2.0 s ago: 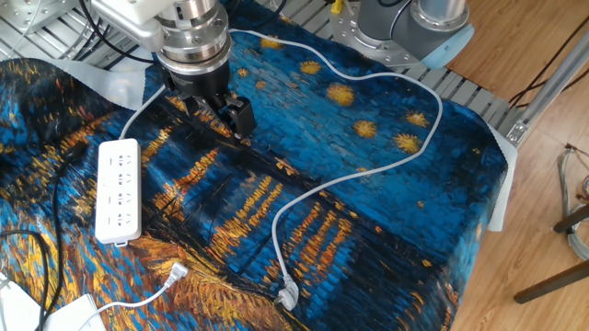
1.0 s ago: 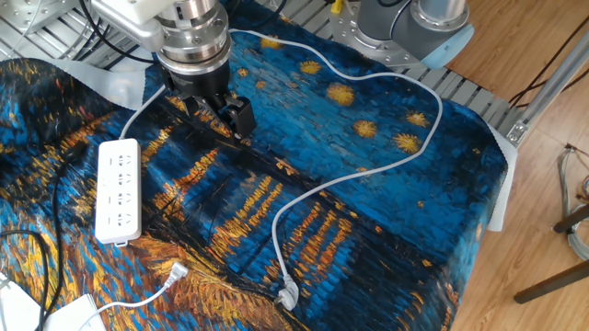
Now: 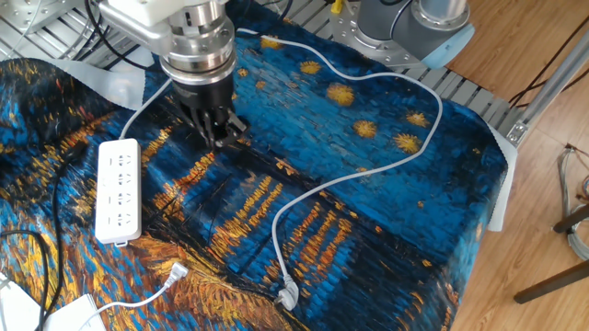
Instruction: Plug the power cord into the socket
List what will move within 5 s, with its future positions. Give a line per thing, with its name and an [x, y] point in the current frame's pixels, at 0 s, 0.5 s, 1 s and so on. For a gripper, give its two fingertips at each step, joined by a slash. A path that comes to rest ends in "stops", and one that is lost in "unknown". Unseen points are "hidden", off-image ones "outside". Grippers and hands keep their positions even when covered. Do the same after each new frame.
gripper: [217, 151]/[212, 148] [224, 160]/[219, 158] [224, 168]/[219, 166] [242, 164]/[236, 162] [258, 167]/[253, 166] [254, 165]/[249, 164] [239, 159]/[233, 159] [246, 185]/[228, 184] [245, 197]/[228, 197] [248, 196]/[232, 195] [229, 217]/[211, 216]

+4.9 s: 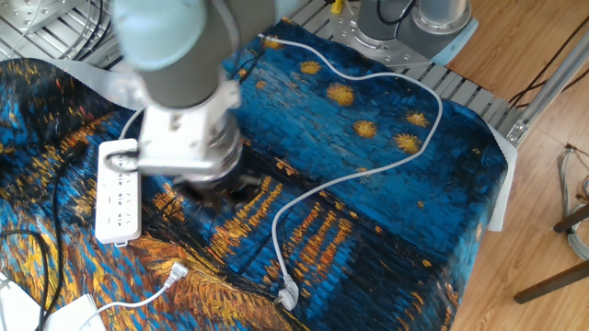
white power cord plug: [177, 273] [177, 273] [177, 273] [177, 273] [177, 273] [177, 273] [177, 273] [177, 274] [180, 273] [185, 272] [189, 264]
gripper: [233, 211]/[216, 211] [221, 228]/[203, 226] [205, 244]/[186, 242] [187, 267]/[168, 267] [184, 274]/[164, 276] [178, 275]/[159, 275] [175, 274]/[157, 274] [181, 278]/[163, 278] [182, 281]/[164, 281] [186, 279]/[170, 279] [186, 270]/[181, 270]

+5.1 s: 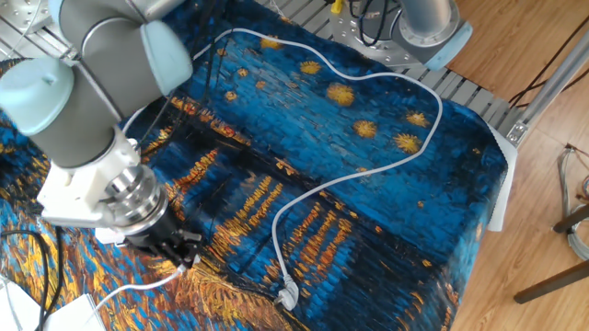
white power cord plug: [190, 262] [188, 257] [193, 249] [200, 244] [207, 231] [215, 207] [223, 202] [230, 210] [232, 219] [249, 219] [258, 222]
gripper: [187, 265]/[182, 265] [184, 259]/[179, 258] [188, 253]/[183, 251] [197, 247]/[192, 245] [200, 241]/[195, 240] [210, 210]/[206, 208] [223, 199]/[218, 198] [227, 214]/[222, 213] [229, 219]/[224, 218] [247, 217]/[242, 216] [256, 221]/[251, 221]

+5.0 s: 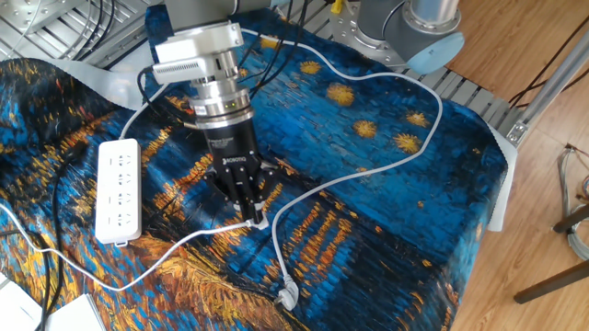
white power cord plug: [258, 222] [258, 228] [258, 229] [260, 228] [260, 230] [258, 238] [257, 243] stops
gripper: [256, 222]/[251, 222] [255, 228]/[251, 228] [256, 229]/[251, 229] [258, 226]/[249, 227] [264, 225]/[252, 227] [267, 223]/[248, 226] [256, 211]/[237, 212] [273, 206]/[254, 208] [278, 193]/[259, 197] [278, 166]/[260, 172] [283, 183]/[268, 188]

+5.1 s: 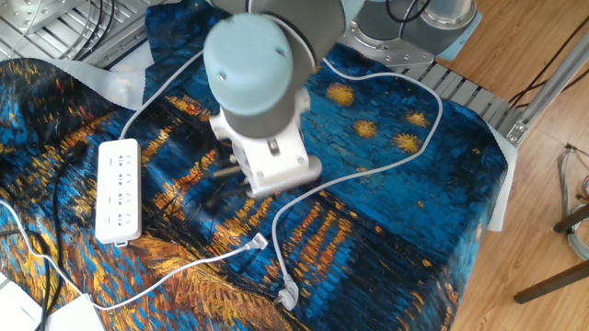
gripper: [285, 188]/[270, 194] [283, 189]/[268, 196] [293, 209]/[277, 220] [289, 216]/[273, 228] [290, 232]/[275, 246] [280, 250]/[267, 264] [300, 242]/[287, 256] [285, 248]/[271, 262] [289, 250]/[276, 261] [289, 254]/[274, 266] [275, 261]/[259, 276]

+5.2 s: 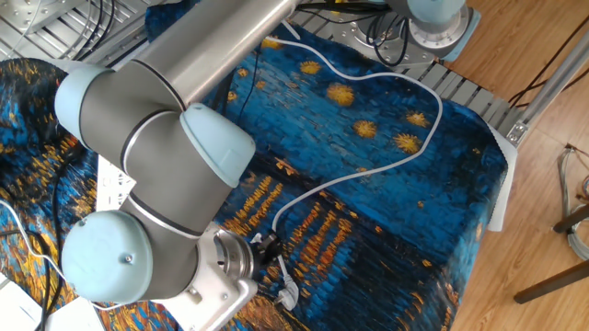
gripper: [273, 261]/[258, 276] [269, 253]/[255, 268] [266, 243]/[253, 257] [265, 242]/[252, 256] [265, 243]/[252, 257] [263, 241]/[250, 255] [260, 238]/[246, 253] [264, 232]/[251, 248] [260, 230]/[248, 245] stops

